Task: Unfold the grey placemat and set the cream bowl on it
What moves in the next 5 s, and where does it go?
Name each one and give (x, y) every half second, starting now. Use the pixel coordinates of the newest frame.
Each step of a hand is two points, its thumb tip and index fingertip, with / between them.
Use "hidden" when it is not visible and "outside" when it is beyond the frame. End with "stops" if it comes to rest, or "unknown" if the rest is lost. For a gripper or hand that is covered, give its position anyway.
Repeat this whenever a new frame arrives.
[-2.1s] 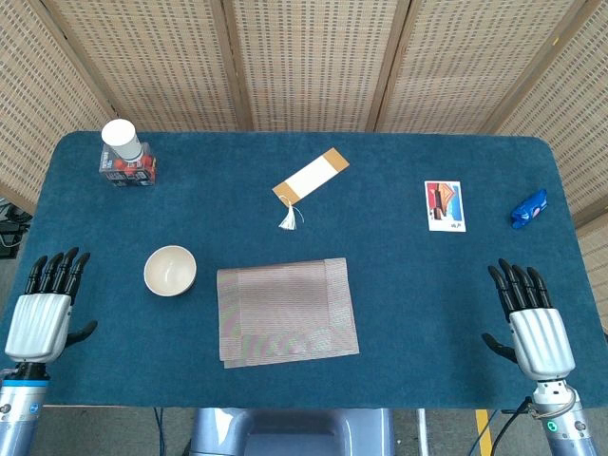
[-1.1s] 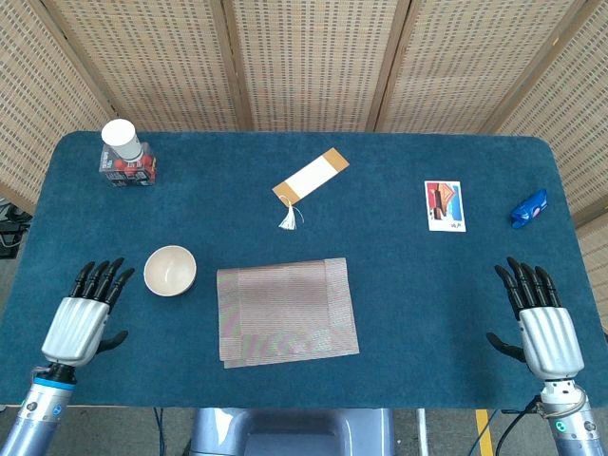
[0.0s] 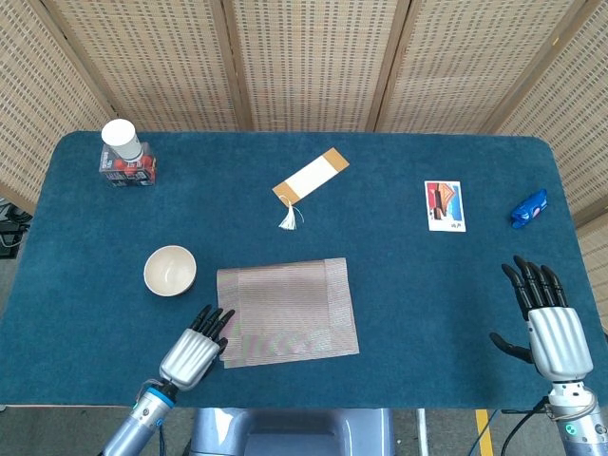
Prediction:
grey woven placemat: (287, 313) (287, 313) (287, 312) (286, 311) (284, 309) (283, 296) (281, 277) (280, 268) stops
left robot hand: (219, 353)/(225, 343) (224, 355)/(233, 343) (226, 353)/(234, 342) (222, 340)/(228, 330) (209, 292)/(214, 288) (203, 221)/(206, 215) (197, 206)/(199, 178) (189, 220)/(190, 157) (123, 293)/(119, 226) (81, 331)/(68, 262) (83, 331)/(69, 262)
right robot hand: (491, 334)/(503, 265) (491, 334)/(503, 265) (491, 335)/(503, 265) (492, 335)/(505, 265) (499, 331)/(515, 261) (507, 323)/(527, 253) (507, 321)/(525, 252) (503, 321)/(518, 253) (486, 330)/(493, 261) (452, 345)/(444, 281) (383, 364)/(361, 312)

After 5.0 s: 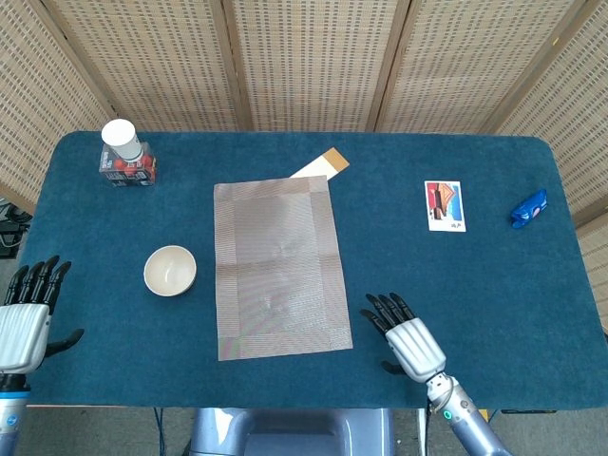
grey woven placemat: (280, 268) (280, 268) (280, 268) (280, 268) (274, 261) (274, 261) (274, 261) (274, 261) (275, 263) (285, 271) (322, 287)
left robot hand: (83, 331)/(69, 262) (82, 331)/(71, 262) (82, 329)/(69, 261) (83, 329)/(71, 261) (84, 329)/(72, 261) (85, 329)/(73, 261) (86, 329)/(74, 261) (86, 328)/(74, 261) (86, 328)/(74, 260) (87, 329)/(76, 261) (93, 331)/(85, 264)
right robot hand: (383, 364)/(361, 312) (358, 356)/(339, 307) (348, 353)/(330, 305) (339, 351)/(322, 304) (326, 344)/(312, 300) (325, 342)/(314, 305) (326, 340)/(323, 321) (325, 337)/(324, 324) (328, 340)/(327, 327) (347, 341)/(344, 328) (407, 325)/(403, 311)

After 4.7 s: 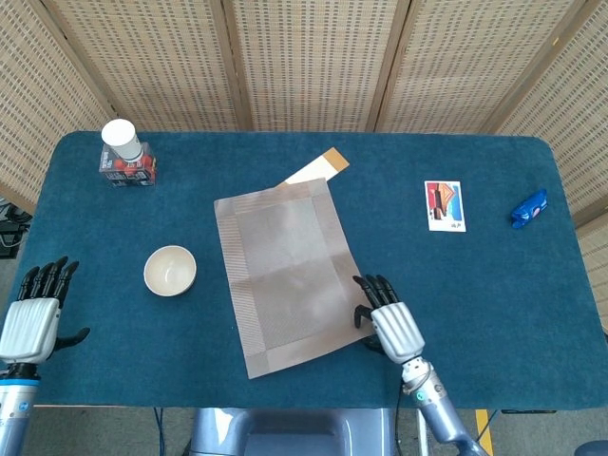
grey woven placemat: (293, 277) (342, 293) (368, 295) stops
left robot hand: (88, 330)/(78, 262) (97, 333)/(90, 266) (102, 333)/(97, 267) (124, 313)/(126, 248) (163, 290)/(175, 229) (212, 273)/(235, 218) (239, 269)/(264, 222) (258, 271)/(279, 234) (271, 271)/(289, 241) (278, 267)/(292, 247) (280, 264)/(291, 249)
right robot hand: (362, 339)/(358, 327) (437, 316)/(433, 300) (480, 292)/(484, 254) (491, 305)/(504, 254) (504, 314)/(526, 253) (519, 312)/(546, 250) (533, 305)/(566, 244) (539, 301)/(575, 240) (540, 300)/(576, 238) (538, 302)/(574, 240) (536, 303)/(570, 242)

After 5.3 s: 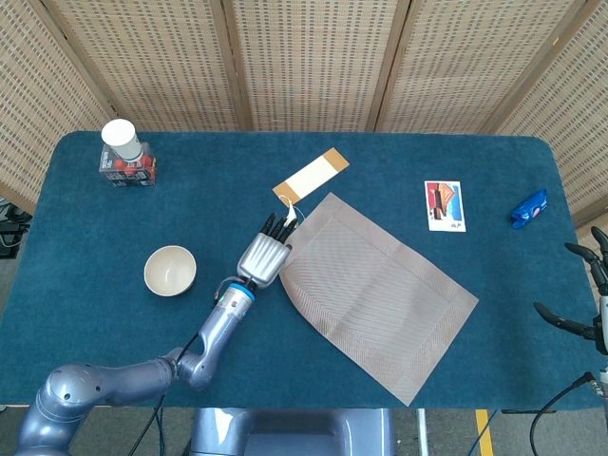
grey woven placemat: (369, 294) (357, 296) (332, 301) (319, 312) (319, 322) stops
left robot hand: (280, 261)/(290, 248) (265, 268)/(274, 257) (236, 291)/(242, 283) (227, 324)/(233, 317) (237, 359)/(242, 351) (212, 357)/(240, 324) (174, 331)/(201, 286) (152, 303)/(165, 265) (158, 298)/(164, 278) (165, 295)/(167, 288) (167, 294)/(169, 288)
right robot hand: (534, 304)/(565, 244) (532, 305)/(563, 246) (530, 309)/(559, 250) (523, 314)/(549, 256) (518, 319)/(542, 260) (514, 320)/(537, 261) (510, 321)/(531, 264) (508, 322)/(529, 264) (507, 321)/(526, 264) stops

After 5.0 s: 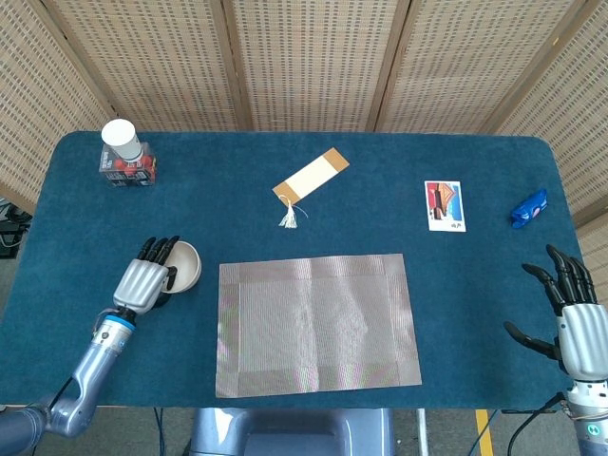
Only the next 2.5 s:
cream bowl: (175, 267) (235, 276) (298, 306) (311, 312) stops
left robot hand: (167, 294)/(169, 288) (219, 303)/(224, 294) (283, 324)/(293, 311) (287, 328)/(309, 302) (225, 323)/(253, 271) (114, 312)/(113, 247)
right robot hand: (504, 324)/(523, 265) (508, 324)/(528, 265) (516, 321)/(539, 262) (517, 322)/(541, 262) (507, 326)/(525, 267) (489, 333)/(500, 275)

